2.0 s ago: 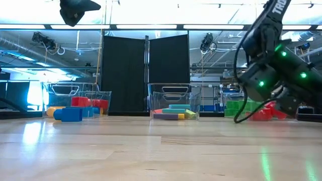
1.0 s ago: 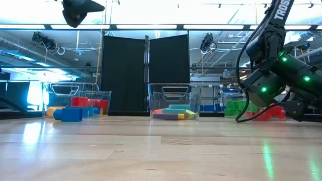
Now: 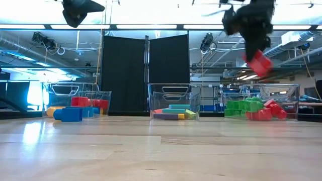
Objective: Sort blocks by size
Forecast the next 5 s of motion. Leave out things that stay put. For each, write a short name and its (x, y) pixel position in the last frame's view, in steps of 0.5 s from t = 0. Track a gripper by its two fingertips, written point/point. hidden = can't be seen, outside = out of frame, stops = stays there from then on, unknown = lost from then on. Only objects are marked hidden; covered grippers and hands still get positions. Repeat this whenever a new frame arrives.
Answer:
red building block: (259, 63) (255, 74) (258, 96) stops
blue building block: (68, 115) (68, 115) (68, 115) (68, 115) (68, 115) (68, 115) (68, 115) (68, 115) (65, 115) (62, 115) (59, 115)
robot's left gripper: (104, 8)/outside (106, 3)/outside (106, 3)/outside outside (109, 1)/outside (103, 19)/(100, 5) (91, 54)/(84, 48) (77, 90)/(71, 92) (75, 107)/(71, 109) (65, 123)/(60, 123) (62, 123)/(59, 123)
robot's right gripper: (249, 64)/(251, 68) (246, 73)/(253, 73) (253, 94)/(261, 93) (249, 77)/(259, 79) (236, 31)/(240, 40) (252, 48)/(250, 59) (235, 45)/(233, 54) (231, 48)/(229, 56) (229, 46)/(227, 54) stops

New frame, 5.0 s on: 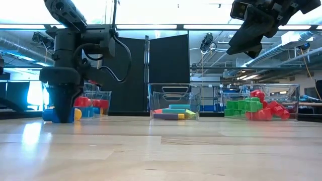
blue building block: (59, 115) (94, 87) (112, 56) (89, 77) (75, 91) (72, 99) (73, 103) stops
robot's left gripper: (62, 123)/(59, 123) (100, 96)/(102, 92) (115, 63)/(118, 60) (94, 81)/(97, 80) (79, 95)/(83, 95) (75, 101)/(80, 100) (79, 95)/(87, 94) (78, 78)/(87, 74) (49, 55)/(57, 45) (39, 65)/(34, 56) (11, 70)/outside
robot's right gripper: (229, 46)/(227, 54) (229, 45)/(227, 53) (226, 48)/(224, 54) (220, 52)/(220, 58) (216, 53)/(218, 58) (213, 51)/(215, 56) (213, 51)/(215, 56) (213, 51)/(215, 56) (213, 52)/(215, 56) (214, 50)/(215, 55) (214, 49)/(216, 54)

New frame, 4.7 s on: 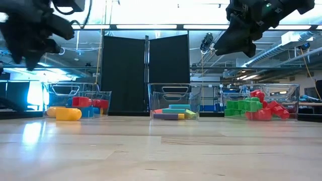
flat purple block: hidden hidden hidden hidden hidden hidden hidden hidden (127, 45) (158, 66) (171, 87)
robot's left gripper: (30, 70)/(17, 63) (2, 68)/outside outside outside outside outside outside (7, 77)/outside (128, 47)/(129, 46) (164, 66)/(165, 65) (174, 91)/(176, 92)

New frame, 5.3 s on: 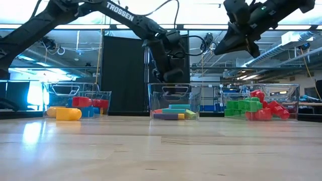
robot's left gripper: (171, 91)/(174, 92) (174, 91)/(177, 92) (173, 90)/(178, 92) (175, 83)/(180, 84) (171, 81)/(176, 80) (150, 82)/(154, 81) (127, 75)/(131, 74) (92, 74)/(84, 73) (83, 102)/(68, 103) (78, 113)/(64, 117) (75, 114)/(63, 117)

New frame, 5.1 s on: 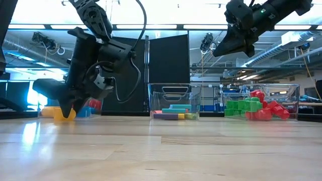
yellow building block: (64, 114) (8, 99) (2, 117) (4, 124) (4, 124) (4, 124) (4, 124) (4, 124) (7, 125) (19, 110) (60, 51)
robot's left gripper: (74, 114)/(64, 117) (77, 114)/(74, 115) (102, 106)/(99, 107) (125, 97)/(127, 92) (96, 78)/(109, 76) (47, 63)/(68, 58) outside/(5, 53) outside/(11, 99) outside outside (55, 51)/(69, 52)

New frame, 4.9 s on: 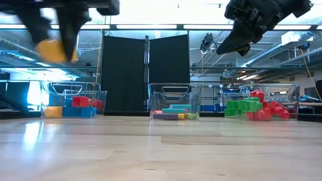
yellow building block: (56, 51) (77, 51) (89, 84) (89, 101) stops
robot's left gripper: (48, 62)/(65, 62) (74, 56)/(82, 56) (86, 91)/(92, 90) (83, 103)/(94, 103) (84, 92)/(96, 91) (71, 65)/(87, 63) (47, 50)/(69, 41) outside outside outside outside
robot's right gripper: (217, 53)/(217, 54) (211, 47)/(211, 48) (207, 46)/(207, 46) (207, 46)/(207, 47) (207, 46)/(207, 47) (206, 45)/(207, 46) (210, 48)/(210, 49) stops

